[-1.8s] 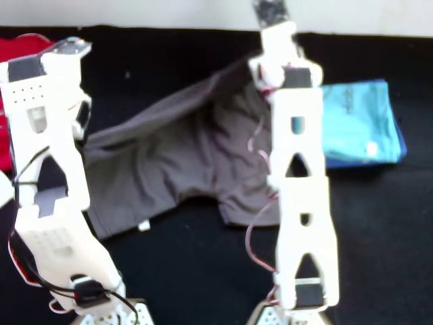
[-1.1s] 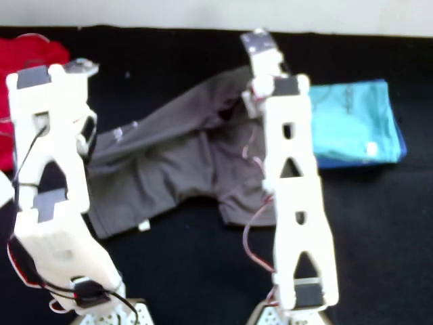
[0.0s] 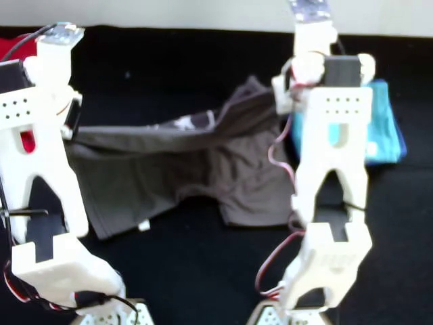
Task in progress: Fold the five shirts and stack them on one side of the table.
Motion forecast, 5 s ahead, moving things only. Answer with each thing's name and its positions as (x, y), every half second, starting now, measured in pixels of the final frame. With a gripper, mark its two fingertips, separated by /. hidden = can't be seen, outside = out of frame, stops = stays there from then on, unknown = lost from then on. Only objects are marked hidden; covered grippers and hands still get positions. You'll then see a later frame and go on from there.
gray printed T-shirt: (188, 162) (189, 165) (189, 171) (190, 172) (191, 172) (190, 172) (189, 172) (188, 172) (186, 170) stops
left gripper: (65, 140)/(68, 136) (70, 177)/(72, 173) (80, 210)/(83, 206) (85, 213)/(88, 209) (91, 214)/(94, 210) (81, 212)/(97, 210) (66, 188)/(90, 186) (63, 169)/(84, 166) (55, 159)/(75, 153) (55, 171)/(74, 165) (62, 199)/(82, 196)
right gripper: (288, 100)/(292, 100) (290, 131)/(294, 131) (291, 181)/(295, 180) (289, 183)/(293, 182) (297, 182)/(302, 182) (294, 184)/(309, 182) (265, 161)/(287, 156) (245, 135)/(266, 129) (254, 117)/(275, 113) (261, 116)/(282, 113) (259, 127)/(280, 123)

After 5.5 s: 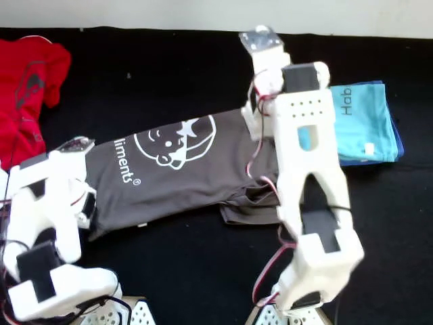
left gripper: (70, 227)/(91, 228) (74, 231)/(94, 234) (83, 234)/(102, 237) (86, 234)/(104, 237) (87, 231)/(104, 234) (89, 228)/(104, 231) (90, 226)/(102, 229) (92, 225)/(100, 227) stops
right gripper: (256, 137)/(278, 133) (259, 171)/(280, 165) (257, 191)/(278, 185) (254, 202)/(274, 195) (248, 209)/(268, 201) (242, 215)/(262, 206) (240, 218)/(258, 208) (238, 217)/(257, 208) (237, 221)/(255, 211) (238, 224)/(254, 212) (239, 224)/(253, 213)

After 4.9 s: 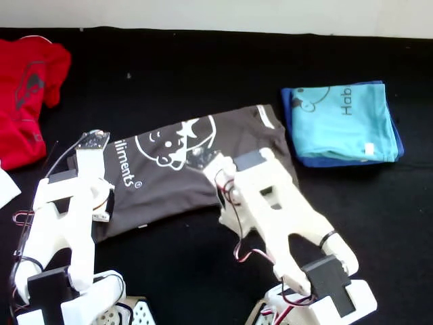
gray printed T-shirt: (185, 170) (185, 170) (184, 167) (183, 162) (178, 158) stops
left gripper: (94, 223)/(98, 225) (94, 223)/(98, 225) (94, 223)/(98, 225) (94, 223)/(98, 225) (94, 223)/(98, 225) (94, 223)/(98, 225) (94, 223)/(98, 225) (94, 223)/(98, 224) (80, 213)/(93, 210) (71, 200)/(92, 195) (81, 191)/(90, 189)
right gripper: (239, 225)/(254, 213) (241, 220)/(248, 214) (246, 195)/(250, 192) (254, 156)/(258, 153) (244, 135)/(250, 131) (250, 120)/(264, 114) (237, 124)/(254, 117) (218, 137)/(235, 129) (235, 127)/(252, 120) (259, 126)/(276, 119) (275, 185)/(293, 178)

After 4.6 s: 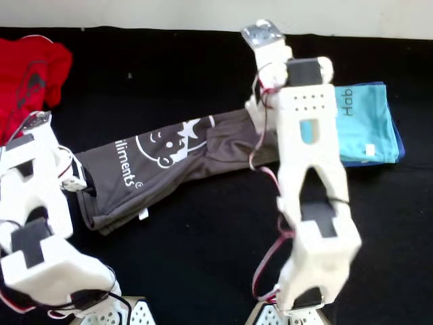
gray printed T-shirt: (175, 157) (176, 157) (148, 164) (129, 169) (147, 166) (182, 156) (187, 153) (189, 152) stops
left gripper: (74, 199)/(95, 194) (83, 189)/(89, 188) (50, 189)/(54, 187) (30, 184)/(34, 182) (81, 161)/(84, 160) (174, 140)/(178, 141) (204, 130)/(210, 133) (201, 131)/(213, 137) (174, 153)/(178, 154) (214, 165)/(218, 167) (227, 164)/(231, 166)
right gripper: (262, 131)/(279, 124) (279, 198)/(296, 192) (291, 222)/(307, 219) (300, 244)/(314, 243) (297, 256)/(307, 255) (298, 255)/(305, 255) (300, 252)/(304, 252) stops

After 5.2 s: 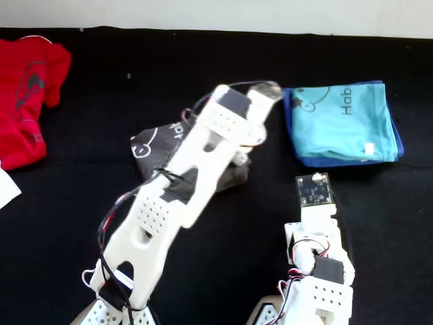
left gripper: (228, 165)/(232, 167) (226, 148)/(230, 150) (172, 138)/(176, 139) (149, 135)/(153, 136) (139, 130)/(143, 131) (133, 135)/(137, 136) (149, 168)/(153, 169) (152, 182)/(156, 183) (138, 189)/(143, 190) (113, 205)/(117, 204) (102, 211)/(106, 210)
right gripper: (300, 252)/(304, 252) (297, 247)/(304, 246) (282, 222)/(302, 218) (253, 195)/(281, 188) (248, 183)/(275, 176) (248, 171)/(275, 165) (234, 159)/(259, 153) (233, 147)/(256, 142) (230, 141)/(252, 136) (209, 142)/(229, 138) (206, 145)/(217, 142)

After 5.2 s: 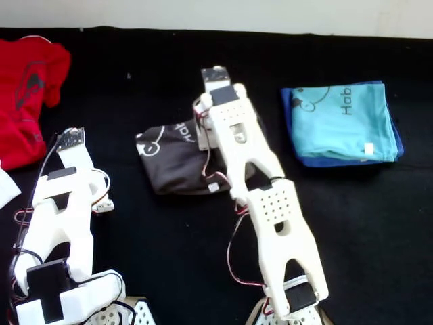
gray printed T-shirt: (196, 153) (221, 146) (281, 149) (317, 129) (342, 108) (356, 108) (357, 113) (360, 123) stops
right gripper: (210, 146)/(214, 145) (239, 133)/(244, 133) (298, 138)/(303, 138) (331, 122)/(336, 123) (353, 104)/(358, 105) (369, 108)/(373, 109) (371, 104)/(380, 106) (371, 102)/(389, 104) (354, 123)/(374, 125) (359, 96)/(381, 98) (349, 76)/(371, 79)

